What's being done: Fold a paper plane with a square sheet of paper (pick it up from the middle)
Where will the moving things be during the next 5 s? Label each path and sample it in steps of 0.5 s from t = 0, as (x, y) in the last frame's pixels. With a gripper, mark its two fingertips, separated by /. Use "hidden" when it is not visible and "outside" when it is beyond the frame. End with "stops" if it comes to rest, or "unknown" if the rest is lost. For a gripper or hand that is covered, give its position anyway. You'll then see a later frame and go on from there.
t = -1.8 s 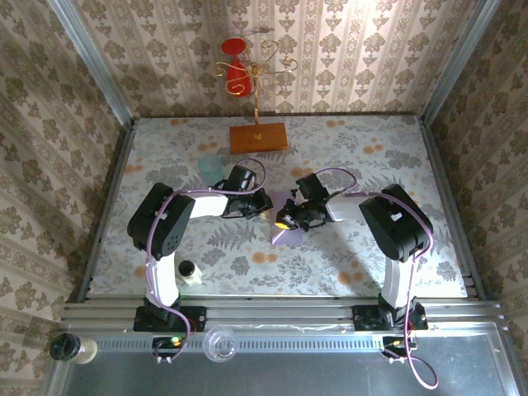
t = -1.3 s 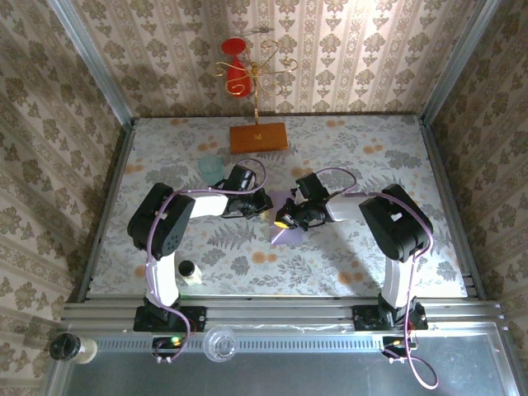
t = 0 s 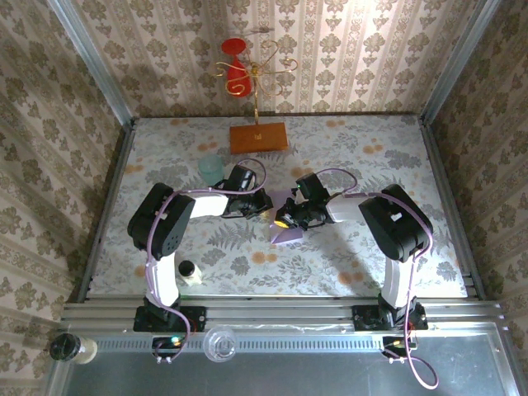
robot's left gripper: (271, 208)/(272, 207) (271, 208)/(272, 207) (271, 207)/(272, 206) (261, 197)/(264, 195) (271, 210)/(272, 210) (272, 217)/(273, 217) stops
robot's right gripper: (276, 220)/(277, 221) (277, 221)/(277, 222) (275, 220)/(278, 222) (272, 217)/(278, 222) (277, 221)/(277, 222) (277, 221)/(277, 221) (278, 218)/(278, 218) (280, 216)/(280, 216) (283, 221)/(284, 221) (299, 214)/(299, 214) (297, 209)/(298, 209)

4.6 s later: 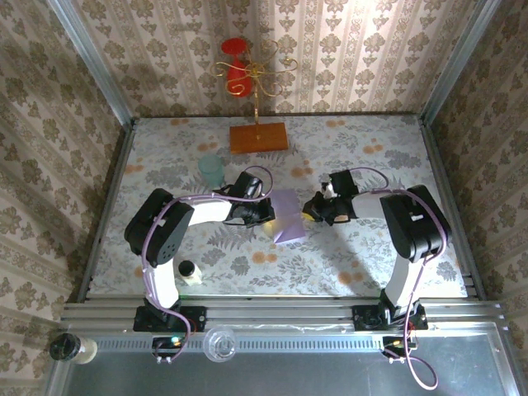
robot's left gripper: (272, 220)/(273, 220) (273, 219)/(274, 219) (273, 219)/(274, 219) (273, 219)/(273, 219) (274, 218)/(274, 218) (274, 218)/(274, 218) (270, 218)/(273, 217) (280, 232)/(282, 231) (282, 232)/(282, 231) (281, 233)/(282, 233) (271, 244)/(272, 244)
robot's right gripper: (304, 212)/(304, 212) (293, 211)/(293, 212) (287, 220)/(287, 221) (308, 211)/(308, 211) (289, 217)/(289, 217) (285, 223)/(285, 224) stops

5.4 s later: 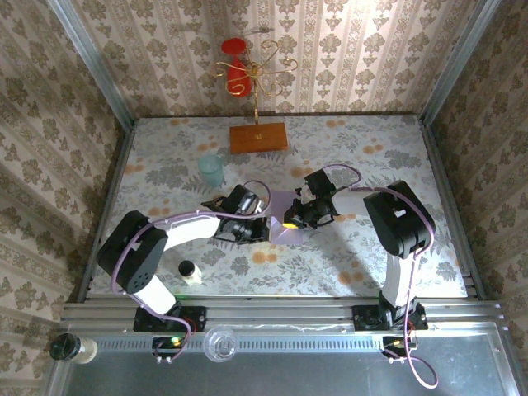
robot's left gripper: (268, 239)/(268, 239) (276, 234)/(277, 234) (275, 235)/(276, 235) (276, 234)/(277, 234) (277, 234)/(278, 234) (277, 234)/(277, 234) (279, 219)/(284, 218) (278, 215)/(283, 213) stops
robot's right gripper: (286, 223)/(286, 223) (286, 221)/(287, 221) (284, 224)/(284, 224) (282, 230)/(282, 230) (283, 229)/(283, 229) (301, 211)/(302, 211) (309, 201)/(314, 204) (301, 214)/(308, 220) (296, 219)/(301, 223) (293, 218)/(297, 221) (288, 219)/(291, 222)

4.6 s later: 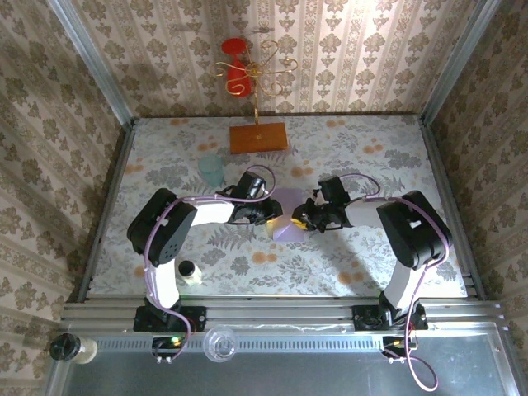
purple paper sheet: (289, 215) (289, 215) (288, 214) (284, 202) (276, 175) (273, 168) (272, 166) (271, 165) (272, 166) hidden hidden
robot's left gripper: (276, 216)/(281, 213) (276, 216)/(281, 213) (276, 215)/(281, 212) (252, 202)/(266, 195) (254, 190)/(267, 181) (266, 178)/(275, 171) (266, 173)/(270, 168) (264, 170)/(267, 168) (264, 171)/(265, 170) (257, 178)/(258, 178) (245, 184)/(245, 184)
robot's right gripper: (293, 218)/(296, 221) (288, 220)/(291, 223) (288, 222)/(289, 223) (289, 207)/(289, 208) (278, 179)/(279, 179) (275, 172)/(275, 173) (275, 173)/(275, 173) (275, 173)/(276, 174) (276, 174)/(277, 175) (290, 173)/(297, 178) (307, 177)/(316, 183)

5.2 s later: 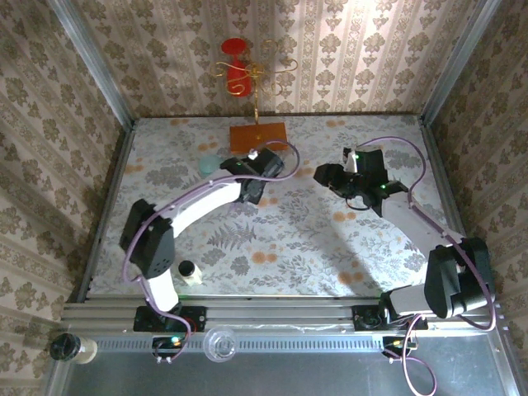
purple paper sheet: hidden (249, 207) (252, 210) (258, 211) (264, 213) (270, 215) (275, 216) stops
robot's left gripper: (241, 187)/(241, 188) (252, 202)/(261, 206) (224, 198)/(247, 194) (208, 202)/(233, 193) (207, 202)/(233, 193) (213, 203)/(237, 194) (231, 209)/(255, 201) (243, 213)/(263, 205) (254, 227)/(264, 223) (255, 231)/(264, 227) (257, 232)/(264, 229)
robot's right gripper: (316, 174)/(325, 180) (334, 174)/(344, 182) (300, 189)/(307, 191) (259, 215)/(260, 215) (257, 222)/(258, 222) (282, 228)/(283, 228) (289, 212)/(296, 213) (288, 216)/(293, 217) (288, 214)/(292, 214) (284, 213)/(288, 214) (286, 221)/(289, 222)

